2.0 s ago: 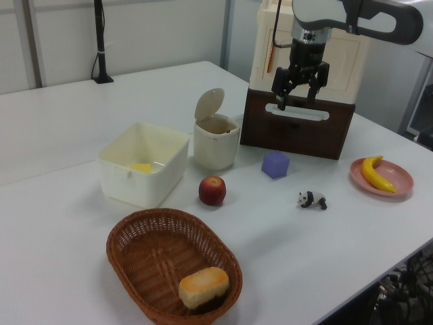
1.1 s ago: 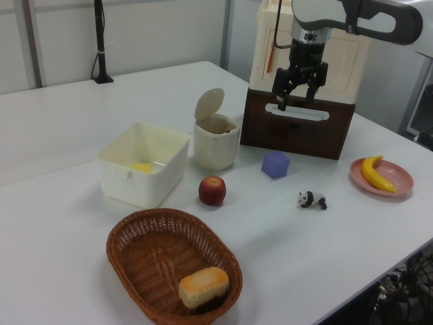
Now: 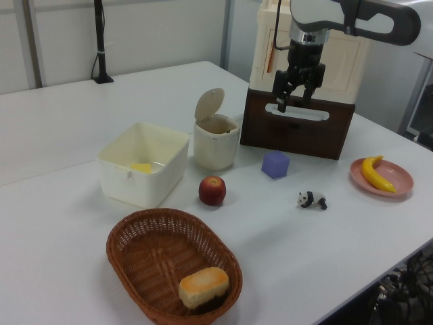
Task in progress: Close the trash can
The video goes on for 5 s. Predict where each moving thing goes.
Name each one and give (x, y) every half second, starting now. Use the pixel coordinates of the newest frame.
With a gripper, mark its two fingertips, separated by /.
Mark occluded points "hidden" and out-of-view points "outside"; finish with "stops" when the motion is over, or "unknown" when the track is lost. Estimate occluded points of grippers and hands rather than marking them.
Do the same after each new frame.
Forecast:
gripper: (305, 104)/(282, 110) (290, 107)/(289, 107) (274, 99)/(274, 100) (241, 77)/(240, 77) (220, 59)/(220, 60) (215, 66)/(215, 66) (219, 72)/(219, 72) (218, 77)/(218, 77) (216, 84)/(216, 84) (214, 89)/(214, 90) (214, 96)/(214, 96)

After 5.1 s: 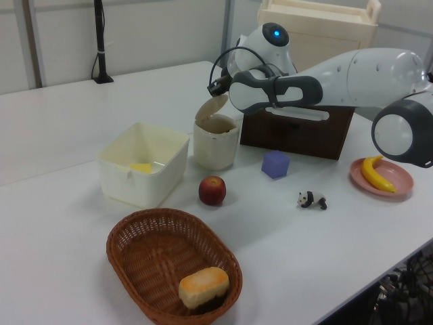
cream trash can lid: (212, 108) (214, 109) (215, 112) (216, 114) (216, 120) (217, 122) stops
gripper: (215, 96)/(214, 96) (218, 99)/(218, 99) (224, 100)/(224, 100) (225, 106)/(225, 106) (227, 115)/(226, 115) (229, 121)/(229, 121) (229, 126)/(229, 126) (229, 125)/(229, 126) (237, 107)/(237, 107) (264, 100)/(253, 103) (292, 96)/(269, 102)

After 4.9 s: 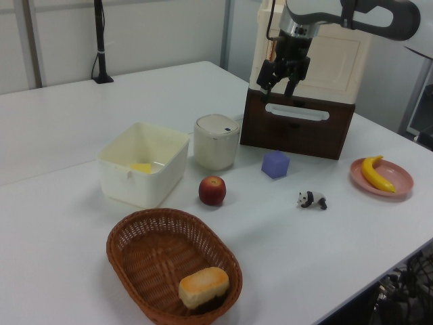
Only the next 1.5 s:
gripper: (286, 96)/(264, 101) (315, 95)/(290, 100) (318, 97)/(290, 99) (319, 98)/(291, 98)

